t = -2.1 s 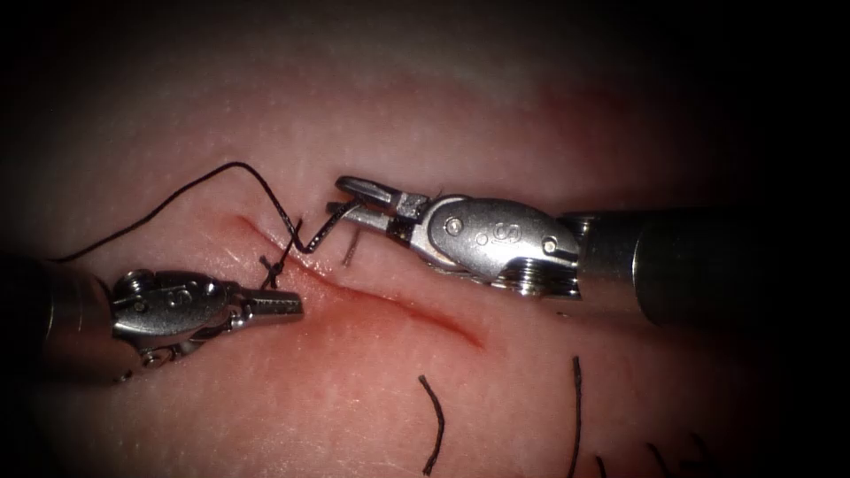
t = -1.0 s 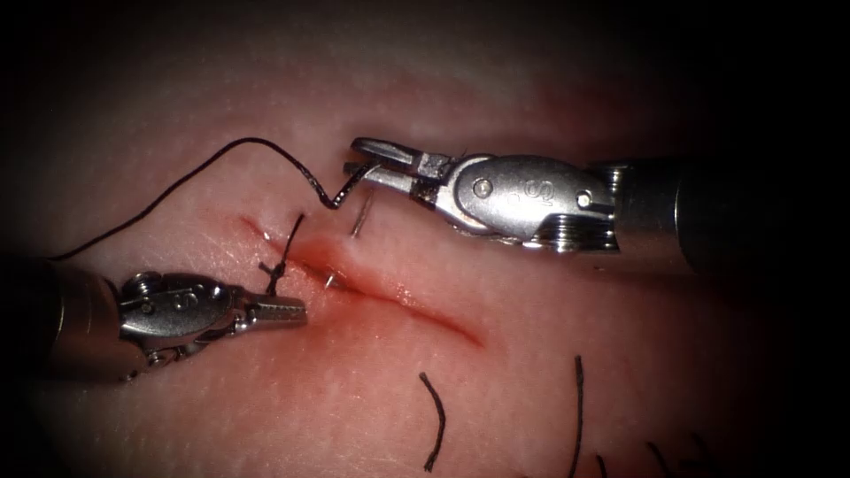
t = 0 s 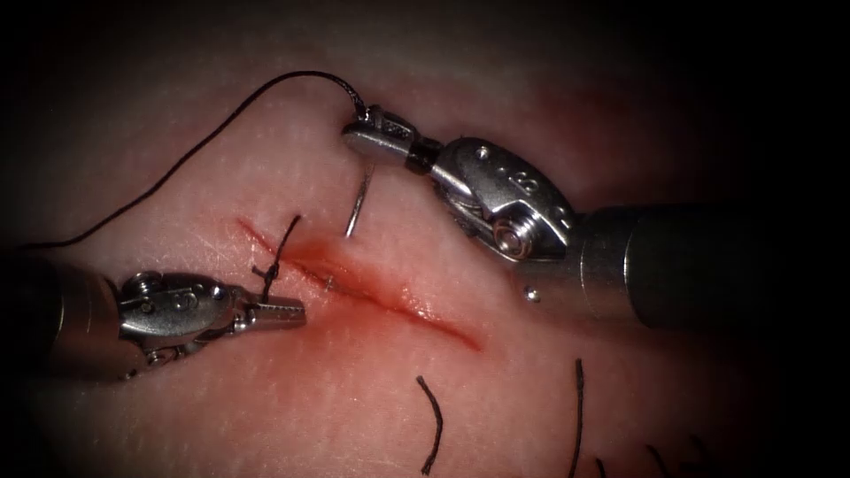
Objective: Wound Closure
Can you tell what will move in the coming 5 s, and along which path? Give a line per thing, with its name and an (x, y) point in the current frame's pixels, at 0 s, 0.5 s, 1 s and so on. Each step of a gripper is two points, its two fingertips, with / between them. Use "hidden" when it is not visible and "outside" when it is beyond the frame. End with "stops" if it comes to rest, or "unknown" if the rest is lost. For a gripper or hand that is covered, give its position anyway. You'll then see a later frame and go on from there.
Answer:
curved suture needle: (355, 208) (353, 210) (351, 216) (329, 236) (307, 256) (314, 251) (322, 246) (326, 238) (333, 231) stops
black suture thread: (202, 143) (194, 141) (189, 141) (177, 165) (166, 190) (172, 185) (177, 180) (178, 177) (203, 168) (215, 161) (205, 170)
left gripper: (303, 305)/(304, 321) (303, 305)/(304, 321) (301, 307)/(303, 323) (301, 307)/(302, 323) (300, 307)/(301, 323) (299, 307)/(300, 323) (298, 308)/(298, 324) (303, 302)/(301, 330) (312, 274)/(309, 348) (324, 277)/(318, 345) (310, 274)/(306, 323)
right gripper: (359, 113)/(344, 133) (348, 113)/(329, 137) (343, 139)/(327, 154) (323, 183)/(312, 194) (304, 226)/(297, 234) (317, 217)/(305, 236) (331, 207)/(313, 238) (362, 189)/(340, 232) (411, 164)/(384, 208) (421, 161)/(389, 205) (422, 161)/(389, 206)

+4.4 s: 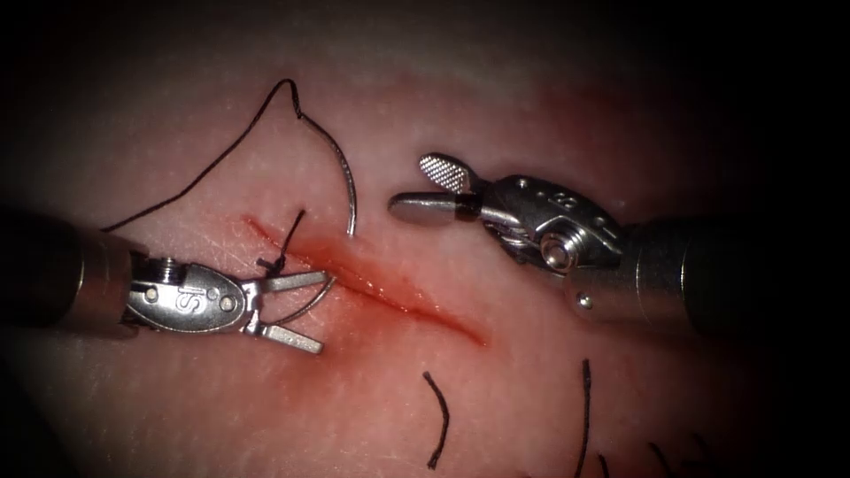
curved suture needle: (337, 227) (335, 228) (332, 229) (327, 253) (305, 289) (280, 366) (270, 359) (264, 214) (229, 43) (212, 27) (232, 84)
black suture thread: (216, 159) (207, 168) (198, 177) (201, 183) (228, 187) (207, 219) (178, 227) (205, 216) (202, 207) (195, 203) (203, 204)
left gripper: (327, 278)/(320, 349) (313, 274)/(308, 327) (299, 271)/(297, 305) (284, 285)/(278, 307) (264, 297)/(252, 318) (232, 362)/(215, 385) (205, 378)/(187, 407) (206, 250)/(198, 285) (204, 54)/(204, 90) (187, 34)/(189, 68) (200, 105)/(203, 137)
right gripper: (421, 161)/(389, 204) (422, 161)/(389, 206) (423, 161)/(388, 208) (424, 160)/(389, 209) (427, 163)/(394, 212) (426, 169)/(393, 219) (430, 173)/(396, 222) (429, 180)/(396, 232) (426, 188)/(394, 240) (425, 193)/(393, 243) (423, 193)/(391, 246)

